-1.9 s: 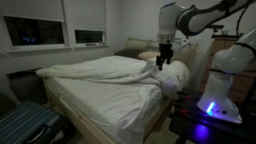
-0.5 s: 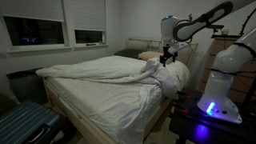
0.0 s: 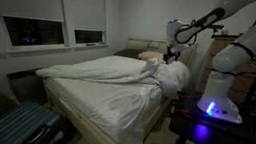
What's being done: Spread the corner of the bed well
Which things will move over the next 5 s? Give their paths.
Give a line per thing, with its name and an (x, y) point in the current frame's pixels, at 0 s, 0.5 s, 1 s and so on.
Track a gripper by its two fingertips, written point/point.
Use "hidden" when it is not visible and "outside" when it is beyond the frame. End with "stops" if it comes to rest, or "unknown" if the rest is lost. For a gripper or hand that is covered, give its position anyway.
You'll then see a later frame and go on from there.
white duvet: (122, 71) (122, 71) (122, 71) (122, 71) (122, 71) (122, 71) (122, 71) (122, 71) (122, 71) (124, 70) (127, 67)
gripper: (175, 61)/(167, 64) (177, 60)/(170, 62) (174, 64)/(168, 66) (174, 71)/(169, 74) (175, 76)/(170, 79) (177, 79)/(171, 82) (174, 83)/(169, 86) (173, 83)/(171, 84) (177, 77)/(176, 78) (176, 64)/(175, 64) (171, 48)/(170, 48)

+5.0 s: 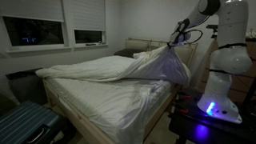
white duvet: (127, 67) (130, 64) (131, 62) (131, 62) (127, 66) (123, 70) stops
gripper: (171, 48)/(170, 48) (166, 34)/(165, 34) (163, 29)/(163, 29) (164, 30)/(163, 29) (163, 28)/(159, 27) (156, 25)/(150, 23) (156, 31)/(149, 30) (162, 40)/(155, 41) (166, 49)/(159, 50) (163, 56)/(156, 58) (159, 61)/(152, 62)

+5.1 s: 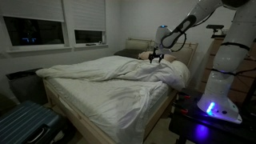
gripper: (159, 62)/(151, 63) (157, 66)/(149, 67) (157, 67)/(149, 67) (154, 73)/(146, 73) (150, 78)/(142, 78) (150, 81)/(142, 81) (151, 83)/(143, 84) (152, 84)/(145, 85) (153, 86)/(146, 87) (151, 87)/(149, 87) (150, 87)/(150, 87)

